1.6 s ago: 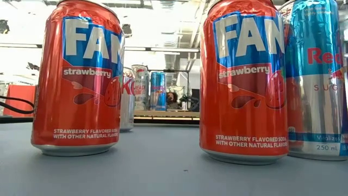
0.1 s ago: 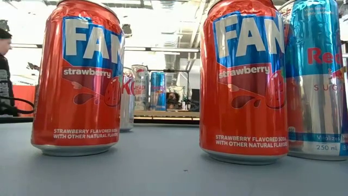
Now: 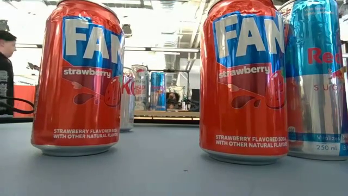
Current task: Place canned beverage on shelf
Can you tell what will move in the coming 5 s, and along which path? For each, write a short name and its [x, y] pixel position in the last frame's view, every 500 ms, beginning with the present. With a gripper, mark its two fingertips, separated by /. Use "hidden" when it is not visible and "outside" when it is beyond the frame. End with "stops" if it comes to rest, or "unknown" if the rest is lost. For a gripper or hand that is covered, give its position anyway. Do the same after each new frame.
white Celsius Peach Vibe can: hidden hidden hidden hidden hidden hidden hidden hidden hidden [191, 57] [184, 63]
robot's right gripper: [309, 14]/[292, 32] [304, 22]/[290, 38] [302, 8]/[290, 26] [312, 27]/[297, 41] [319, 33]/[300, 48] [326, 50]/[305, 63] [325, 50]/[310, 61] [309, 18]/[298, 31] [250, 8]/[249, 18] [214, 32]/[214, 37] [182, 56]/[184, 57]

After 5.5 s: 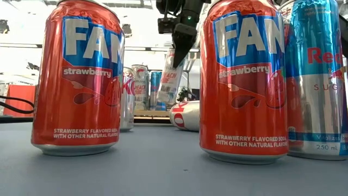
white Celsius Peach Vibe can: [171, 76] [175, 79] [181, 82] [182, 84] [183, 85] [183, 85] [183, 85] [183, 85] [181, 85] [178, 85] [173, 85]
robot's right gripper: [175, 66]/[175, 67] [177, 68]/[177, 69] [185, 72]/[183, 74] [186, 72]/[184, 74] [185, 72]/[183, 74] [190, 39]/[191, 43] [201, 33]/[201, 33] [197, 73]/[197, 73] [189, 84]/[189, 84] [200, 81]/[200, 81] [190, 84]/[190, 84]

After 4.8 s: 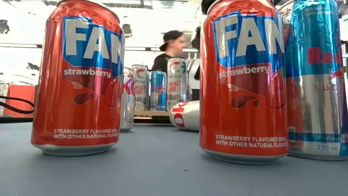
white Celsius Peach Vibe can: [177, 85] [168, 85] [159, 85] [154, 85] [152, 85] [143, 84] [143, 84] [142, 84] [140, 84] stops
robot's right gripper: [196, 81]/[196, 81] [179, 88]/[179, 88] [167, 79]/[167, 79] [164, 75]/[164, 75] [160, 80]/[160, 80] [158, 82]/[158, 82] [155, 78]/[155, 78] [152, 74]/[152, 74] [152, 73]/[152, 73] [151, 71]/[151, 71] [151, 70]/[151, 70]

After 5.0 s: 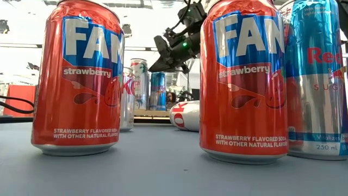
robot's right gripper: [151, 70]/[151, 70] [148, 77]/[148, 77] [148, 73]/[148, 73] [145, 76]/[145, 76] [149, 77]/[149, 77] [148, 77]/[148, 77] [147, 74]/[147, 74] [147, 73]/[147, 73] [144, 73]/[144, 73] [146, 70]/[146, 70] [178, 58]/[178, 58]

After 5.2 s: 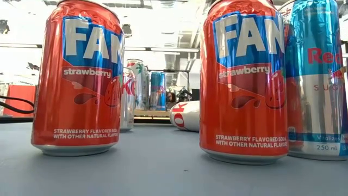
robot's right gripper: [217, 44]/[218, 46] outside outside outside/[271, 4] outside/[274, 23] outside/[272, 31] [323, 7]/[273, 39] [320, 26]/[275, 48] [321, 26]/[274, 53] [318, 27]/[271, 53] outside/[288, 58]

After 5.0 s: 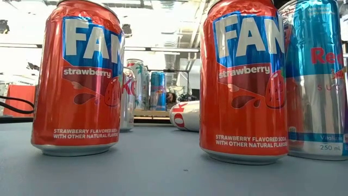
blue and silver Red Bull can: [316, 77] [315, 77] [314, 77] [313, 77] hidden hidden hidden hidden [176, 68] [172, 80] [169, 87]
robot's right gripper: outside/[288, 58] [339, 25]/[266, 48] [333, 19]/[264, 47] [323, 18]/[265, 47] [324, 20]/[273, 46] [298, 31]/[271, 49] [251, 30]/[239, 39] [187, 26]/[185, 31] [174, 55]/[174, 56] [171, 72]/[170, 72] [170, 73]/[169, 74]

